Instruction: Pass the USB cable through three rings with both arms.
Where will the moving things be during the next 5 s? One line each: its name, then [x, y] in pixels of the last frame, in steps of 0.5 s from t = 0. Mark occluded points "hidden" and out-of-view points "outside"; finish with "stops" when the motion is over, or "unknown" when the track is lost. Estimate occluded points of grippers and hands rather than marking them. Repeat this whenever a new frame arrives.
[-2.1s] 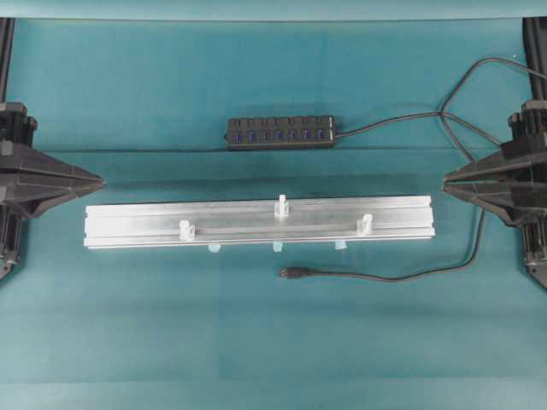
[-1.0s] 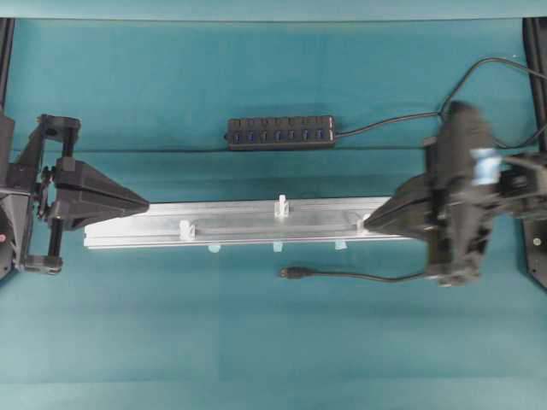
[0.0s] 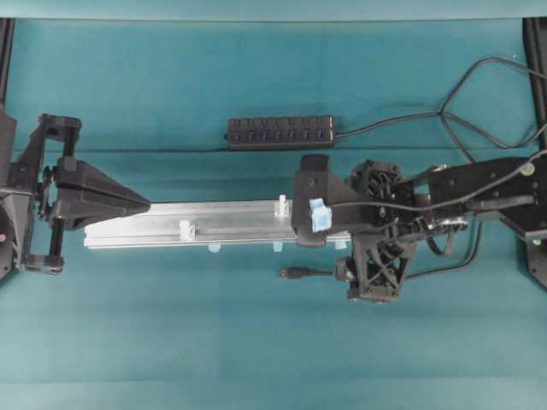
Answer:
robot's left gripper: [128, 202] [133, 203] [139, 205] [134, 212] [133, 214] [134, 215] [134, 214] [135, 211] stops
robot's right gripper: [343, 245] [342, 252] [337, 254] [339, 255] [333, 262] [323, 267] [325, 273] stops

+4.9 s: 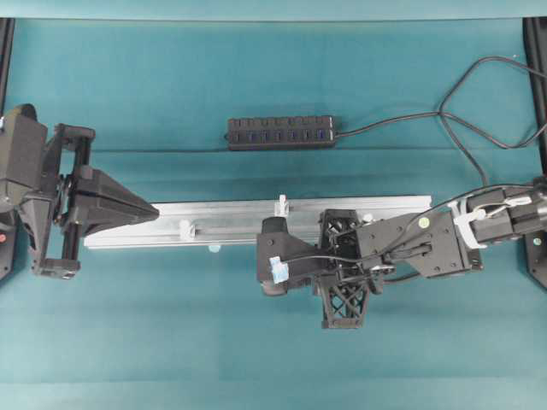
black USB cable: [437, 174] [439, 170] [455, 155] [467, 149] [480, 144] [480, 144] [479, 145] [475, 146] [471, 146] [468, 146] [465, 146]
robot's left gripper: [138, 210] [138, 209] [138, 207] [138, 206] [138, 205] [139, 203] [140, 202] [140, 202] [144, 202] [167, 199] [211, 200]
robot's right gripper: [325, 277] [329, 261] [366, 221] [415, 203] [451, 201] [451, 212] [430, 221] [417, 223] [402, 227] [394, 225] [386, 223]

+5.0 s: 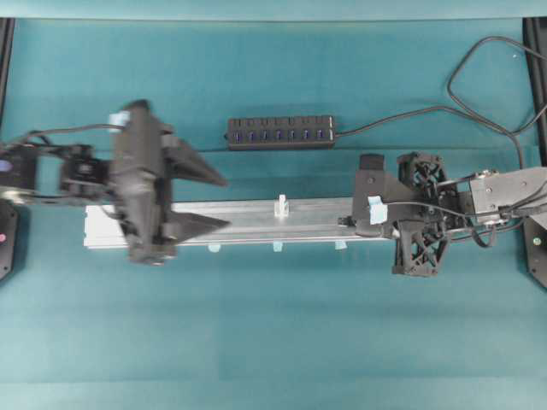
black USB cable: [465, 146] [464, 147] [463, 147] [462, 147] [462, 147] [462, 147] [460, 147] [456, 148] [451, 150] [447, 151] [444, 151]
robot's left gripper: [211, 200] [274, 200] [321, 207] [333, 216] [339, 220] [343, 222] [343, 226] [342, 226] [330, 228] [309, 219] [308, 220]
robot's right gripper: [386, 223] [385, 225] [384, 226] [381, 227] [380, 227] [380, 227] [380, 227] [382, 227] [384, 224] [372, 218] [343, 221]

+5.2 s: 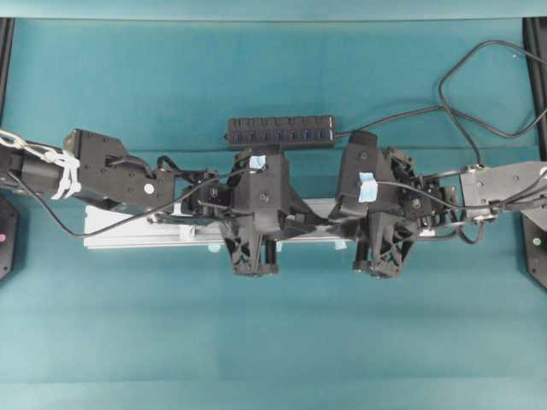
black USB cable: [444, 151] [443, 151] [440, 151] [441, 151] [443, 151] [441, 151] [439, 150] [435, 149] [429, 149] stops
robot's left gripper: [305, 220] [301, 220] [286, 210] [248, 210] [225, 207] [203, 199] [182, 199] [182, 198] [206, 201] [244, 203] [258, 203]
robot's right gripper: [341, 221] [337, 222] [328, 214] [336, 205] [344, 202] [336, 204] [326, 202] [312, 203] [299, 203] stops

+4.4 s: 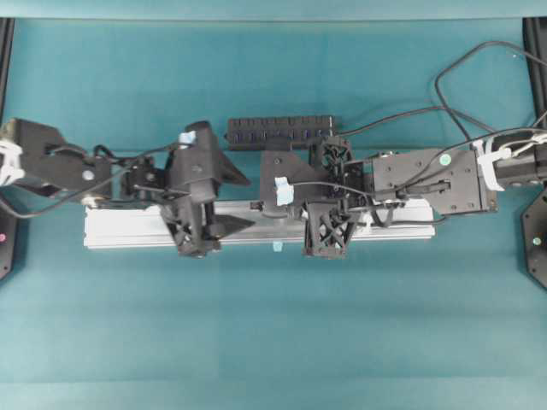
black USB cable: [428, 149] [428, 149] [428, 149] [428, 149] [427, 149] [423, 149] [417, 149] [412, 150] stops
robot's left gripper: [241, 202] [255, 203] [264, 203] [262, 204] [259, 204] [245, 208] [230, 201] [222, 197] stops
robot's right gripper: [298, 206] [298, 206] [297, 206] [297, 206] [300, 211] [308, 211] [303, 199] [279, 198] [264, 191] [253, 194] [253, 203]

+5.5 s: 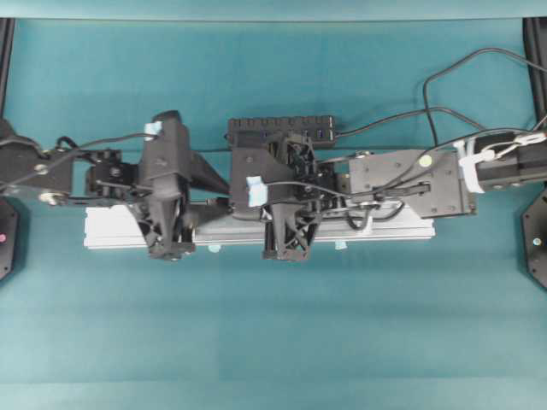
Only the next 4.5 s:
black USB cable: [409, 150] [409, 152] [408, 153] [405, 153] [402, 154] [398, 155] [394, 157] stops
robot's left gripper: [222, 200] [180, 196] [120, 189] [116, 190] [96, 190] [92, 190] [91, 191] [99, 203] [127, 220] [149, 231]
robot's right gripper: [251, 205] [246, 210] [254, 225] [245, 228] [232, 226] [221, 226] [212, 229] [207, 229] [204, 228] [202, 227]

